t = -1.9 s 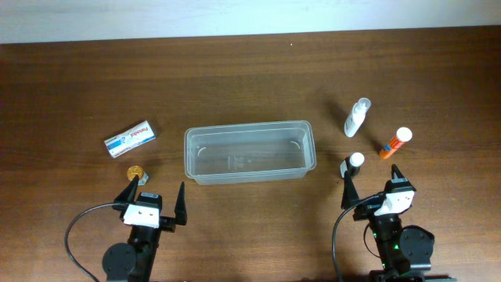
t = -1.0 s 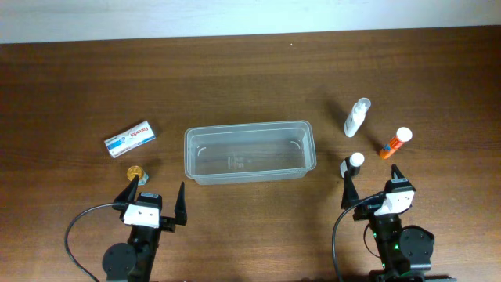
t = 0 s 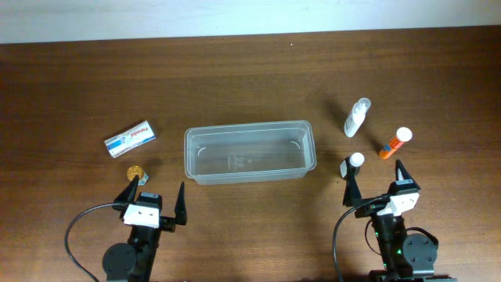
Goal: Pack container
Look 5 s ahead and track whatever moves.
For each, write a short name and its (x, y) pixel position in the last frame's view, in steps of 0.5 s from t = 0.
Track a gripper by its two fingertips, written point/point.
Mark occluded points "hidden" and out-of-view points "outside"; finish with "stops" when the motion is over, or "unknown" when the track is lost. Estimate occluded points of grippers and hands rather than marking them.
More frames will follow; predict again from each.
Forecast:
white spray bottle: (357, 118) (357, 118) (357, 118) (357, 118) (357, 118) (357, 118) (357, 118) (357, 118) (357, 118) (358, 118) (361, 105)
robot's right gripper: (351, 168)/(392, 162) (372, 155)/(421, 148) (370, 90)/(417, 90) (353, 100)/(395, 102) (359, 94)/(401, 98) (373, 93)/(412, 103) (352, 97)/(388, 104) (341, 106)/(372, 111) (348, 110)/(363, 112) (355, 111)/(360, 112) (361, 100)/(367, 101)

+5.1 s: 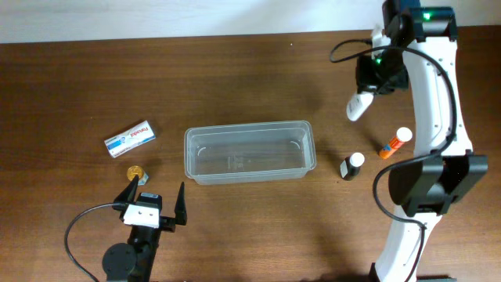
white spray bottle: (362, 102) (305, 100) (301, 120) (297, 139) stops
robot's right gripper: (360, 92)/(365, 93) (302, 94)/(307, 94) (287, 128)/(293, 127) (289, 137)/(294, 136) (287, 134)/(292, 133) (284, 134)/(298, 133) (287, 120)/(306, 118) (316, 91)/(350, 92) (365, 115)/(399, 121) (344, 153)/(375, 155) (337, 165)/(365, 166)

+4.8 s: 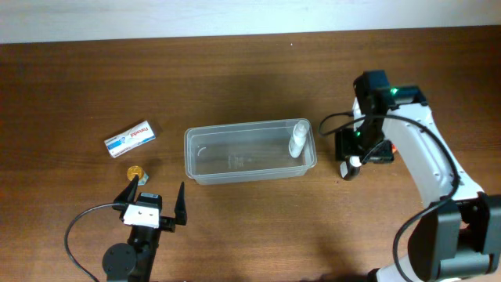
dark bottle with white cap: (352, 166) (352, 166) (351, 167) (345, 163) (319, 146) (292, 129) (272, 118) (275, 131) (277, 136) (279, 140) (278, 142)
robot's right gripper: (339, 160)/(369, 161) (338, 160)/(362, 161) (345, 162)/(356, 162) (348, 165)/(355, 166) (359, 132)/(366, 132) (314, 92)/(320, 91) (268, 114)/(275, 113) (268, 128)/(274, 127) (274, 136)/(280, 135) stops

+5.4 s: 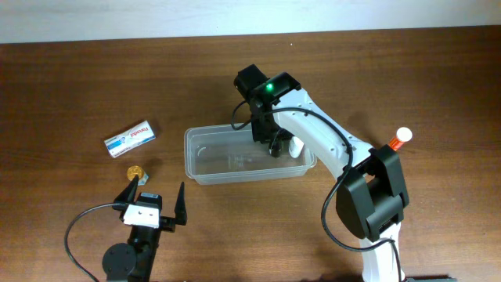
orange tube with white cap: (395, 143) (395, 143) (395, 143) (395, 143) (395, 143) (395, 143) (395, 143) (396, 144) (399, 141) (388, 114) (318, 104)
robot's right gripper: (271, 137)/(281, 136) (273, 137)/(283, 136) (284, 106)/(303, 103) (361, 74)/(388, 80) (400, 117)/(427, 126) (391, 128)/(416, 136) (385, 135)/(408, 142) (394, 140)/(404, 143) (397, 145)/(402, 146) (393, 115)/(398, 117) (321, 101)/(326, 101)

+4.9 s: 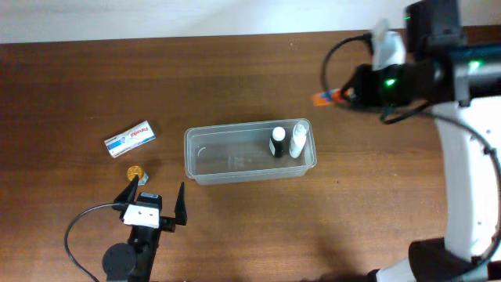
orange tube with white cap: (334, 96) (288, 130) (293, 153) hidden hidden hidden hidden (301, 157) stops
robot's left gripper: (140, 177)/(181, 184) (140, 177)/(181, 184) (140, 177)/(181, 184) (140, 177)/(181, 184) (140, 177)/(181, 184) (140, 177)/(181, 184) (140, 177)/(181, 184) (140, 177)/(181, 184) (140, 177)/(181, 184) (140, 173)/(183, 182) (105, 138)/(150, 141)
robot's right gripper: (340, 94)/(345, 94) (280, 137)/(285, 135) (291, 152)/(296, 150) (291, 158)/(296, 157) (294, 161)/(299, 160) (294, 161)/(302, 159) (289, 160)/(306, 156) (287, 125)/(324, 118) (389, 104)/(434, 117) (446, 112)/(489, 137) (447, 112)/(490, 138)

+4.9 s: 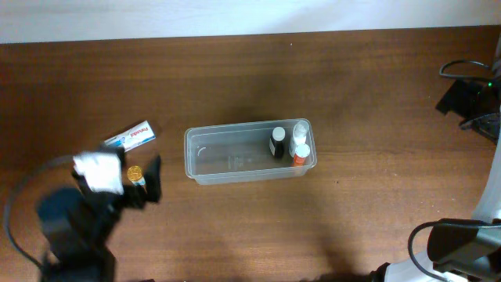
robot's left gripper: (111, 152)/(157, 156) (115, 132)/(151, 129) (113, 163)/(149, 153) (99, 131)/(136, 131) (110, 139)/(143, 148) (113, 135)/(143, 149) (113, 141)/(145, 148) (121, 148)/(152, 140) (112, 151)/(145, 145) (98, 149)/(130, 145) (103, 130)/(138, 131)

